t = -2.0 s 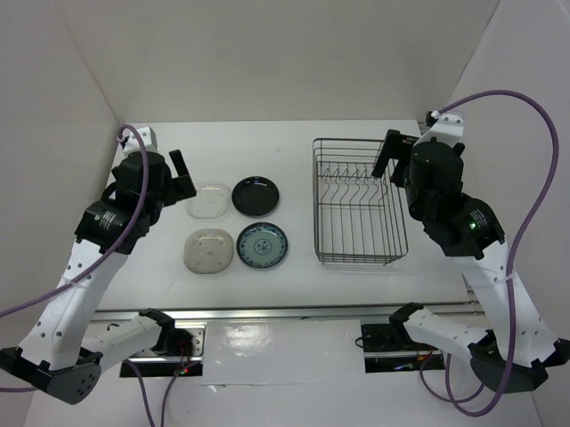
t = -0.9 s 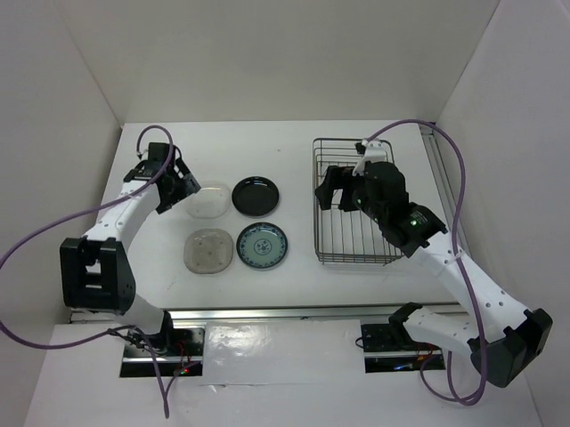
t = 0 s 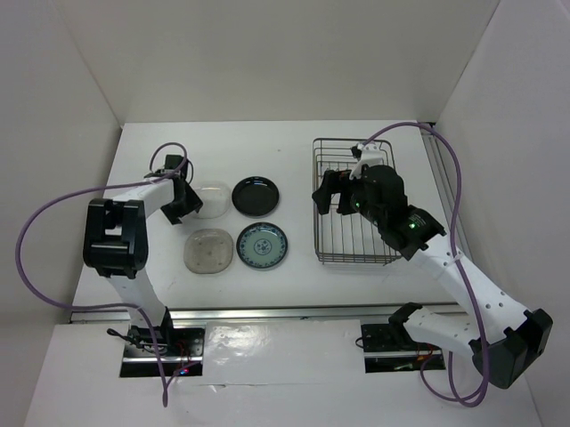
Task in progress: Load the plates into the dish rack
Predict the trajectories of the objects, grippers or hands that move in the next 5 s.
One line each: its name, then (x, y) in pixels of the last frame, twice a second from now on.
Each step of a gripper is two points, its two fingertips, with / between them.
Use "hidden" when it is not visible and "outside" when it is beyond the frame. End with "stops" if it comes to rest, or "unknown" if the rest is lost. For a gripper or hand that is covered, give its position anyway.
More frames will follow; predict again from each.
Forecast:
clear glass plate: (208, 201) (206, 193) (199, 176) (242, 178) (261, 193) (269, 187) (339, 157) hidden hidden hidden hidden
robot's left gripper: (180, 221)/(195, 211) (186, 206)/(186, 206) (176, 180)/(176, 180) (216, 185)/(216, 185) (233, 187)/(233, 187) (218, 188)/(244, 188) (201, 192)/(229, 185) (196, 197)/(224, 188) stops
robot's right gripper: (313, 194)/(343, 189) (313, 193)/(343, 188) (306, 195)/(335, 188) (274, 195)/(296, 181) (279, 192)/(286, 185) (292, 182)/(292, 182) (361, 162)/(361, 162) (367, 169)/(367, 169) (363, 168)/(363, 168) (362, 160)/(362, 160) (354, 166)/(354, 166)

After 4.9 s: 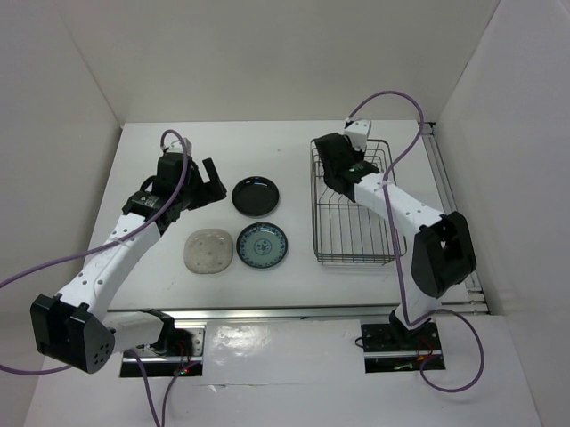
black round plate: (256, 196) (256, 196) (256, 196) (256, 196) (256, 196) (260, 195) (258, 193) (253, 170) (258, 162) (269, 168) (295, 160)
robot's left gripper: (196, 197)/(224, 189) (196, 197)/(224, 189) (200, 201)/(228, 192) (219, 197)/(242, 189) (226, 201)/(244, 193) (234, 198)/(244, 193) (240, 195)/(240, 195) (224, 160)/(224, 160) (233, 163)/(233, 163) (244, 167)/(244, 167) (242, 174)/(256, 169)
robot's right gripper: (356, 165)/(356, 165) (345, 169)/(351, 171) (334, 168)/(362, 174) (324, 165)/(355, 171) (316, 166)/(348, 168) (314, 168)/(345, 169) (314, 169)/(345, 169) (296, 173)/(324, 166) (291, 169)/(314, 158) (288, 167)/(296, 164) (309, 162)/(309, 162)

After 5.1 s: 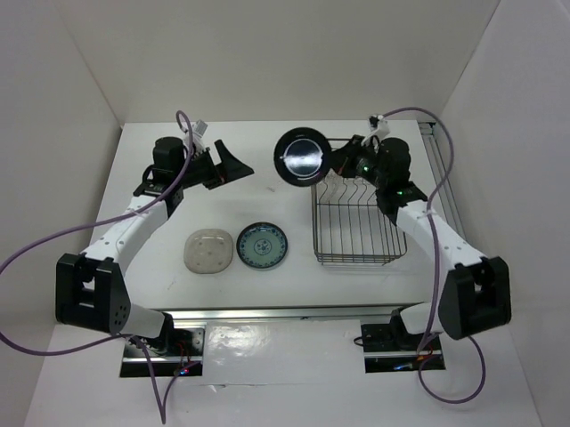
black round plate: (303, 157) (368, 154) (366, 161) (355, 165) (349, 170) (342, 177) (338, 180) stops
smoky beige glass plate: (208, 251) (208, 251) (208, 251) (208, 251) (208, 251) (208, 251) (208, 251) (208, 251) (208, 251) (208, 251) (201, 241)
robot's left gripper: (237, 177)/(253, 170) (208, 184)/(231, 173) (199, 191)/(224, 179) (194, 191)/(218, 179) (195, 191)/(219, 179) (195, 191)/(219, 179) (190, 195)/(214, 182) (178, 258)/(199, 236) (178, 279)/(196, 257) (177, 280)/(193, 260) (182, 265)/(184, 263)
robot's right gripper: (323, 155)/(324, 155) (399, 150)/(399, 150) (387, 162)/(388, 162) (374, 164)/(374, 164) (366, 165)/(366, 165) (357, 163)/(371, 165) (353, 154)/(381, 160) (357, 136)/(390, 144) (341, 147)/(374, 152) (341, 145)/(373, 150) (343, 140)/(376, 146)

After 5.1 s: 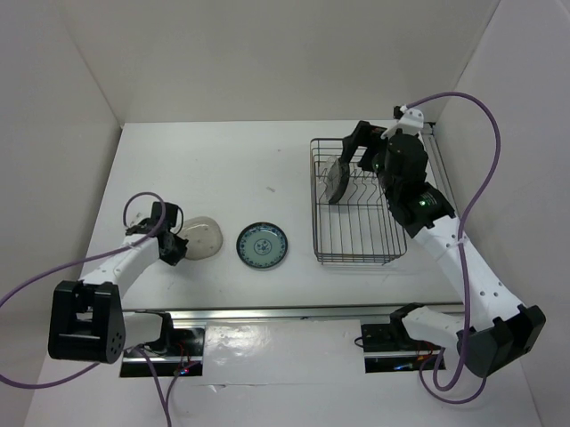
smoky beige glass plate: (199, 238) (202, 216) (225, 199) (236, 194) (288, 171) (383, 137) (371, 153) (362, 167) (355, 174) (350, 180) (349, 181)
robot's left gripper: (181, 256)/(181, 256) (173, 214)/(173, 214) (203, 205)/(203, 205) (208, 204)/(208, 204) (200, 211)/(218, 204) (198, 213)/(217, 205) (198, 213)/(217, 206) (198, 214)/(217, 207) (198, 216)/(217, 209) stops
robot's right gripper: (345, 139)/(377, 145) (299, 152)/(322, 142) (258, 191)/(272, 178) (248, 204)/(250, 202) (299, 164)/(302, 163) (399, 149)/(402, 150) (379, 162)/(382, 163) (368, 169)/(371, 169) (369, 170)/(371, 171) (359, 171)/(379, 175) (360, 166)/(387, 173)

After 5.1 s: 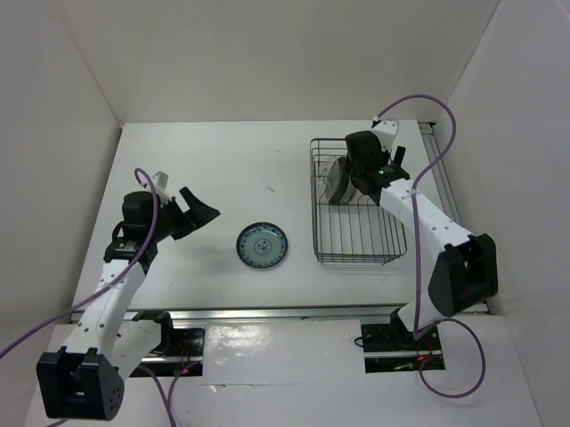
blue patterned plate: (262, 246) (262, 246) (262, 246) (263, 245) (262, 228) (252, 206) (257, 216) (291, 192) (363, 147) (374, 161) (369, 167)
robot's left gripper: (198, 222)/(218, 211) (219, 244)/(236, 235) (230, 248)/(243, 241) (240, 244)/(245, 241) (235, 234)/(235, 234) (226, 211)/(226, 211) (233, 215)/(233, 215) (222, 217)/(243, 212) stops
robot's right gripper: (360, 163)/(389, 170) (351, 154)/(384, 163) (347, 155)/(381, 162) (346, 153)/(380, 160) (319, 169)/(351, 166) (273, 205)/(290, 188) (269, 208)/(273, 203) (294, 189)/(295, 188) (393, 143)/(395, 144) (394, 155)/(395, 155) (388, 161)/(389, 161)

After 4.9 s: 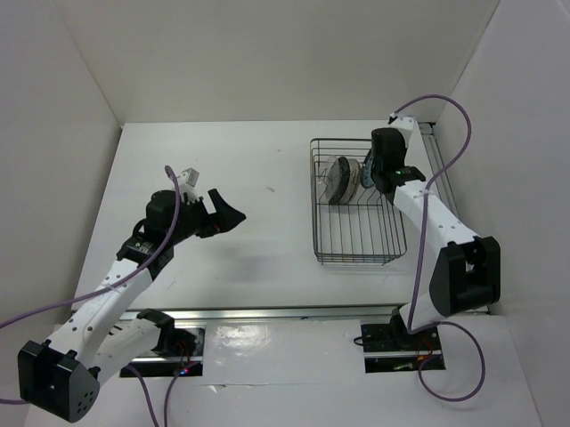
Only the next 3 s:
blue patterned plate: (370, 166) (366, 169) (361, 179) stops
robot's left gripper: (223, 220)/(244, 215) (223, 220)/(244, 215) (223, 220)/(244, 215) (223, 220)/(244, 215) (223, 220)/(244, 215) (201, 185)/(229, 179) (172, 203)/(204, 199)
robot's right gripper: (389, 161)/(390, 161) (385, 162)/(386, 162) (373, 166)/(387, 168) (367, 162)/(392, 166) (367, 151)/(396, 156) (370, 144)/(406, 153) (418, 172)/(457, 186)

